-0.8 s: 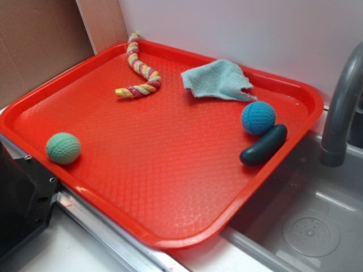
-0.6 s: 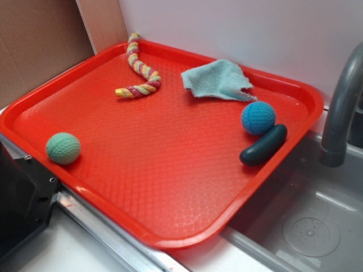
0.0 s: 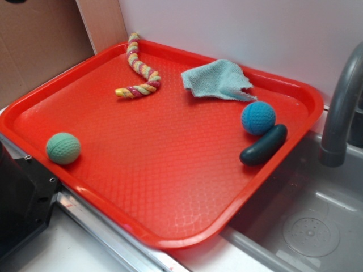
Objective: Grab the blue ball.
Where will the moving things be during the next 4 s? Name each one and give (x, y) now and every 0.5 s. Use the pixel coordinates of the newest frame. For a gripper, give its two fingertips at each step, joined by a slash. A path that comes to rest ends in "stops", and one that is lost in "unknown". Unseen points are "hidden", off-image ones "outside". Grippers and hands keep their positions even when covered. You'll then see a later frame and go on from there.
blue ball: (259, 118) (259, 118) (259, 118) (259, 118) (259, 118) (257, 120) (259, 121) (237, 98) (175, 37)
robot's right gripper: outside outside/(82, 9) outside/(154, 22) (244, 40)/(216, 61) (266, 82)/(239, 103) (278, 111)/(253, 134) (276, 119)/(254, 140) (257, 109)/(243, 122) (193, 36)/(191, 46)

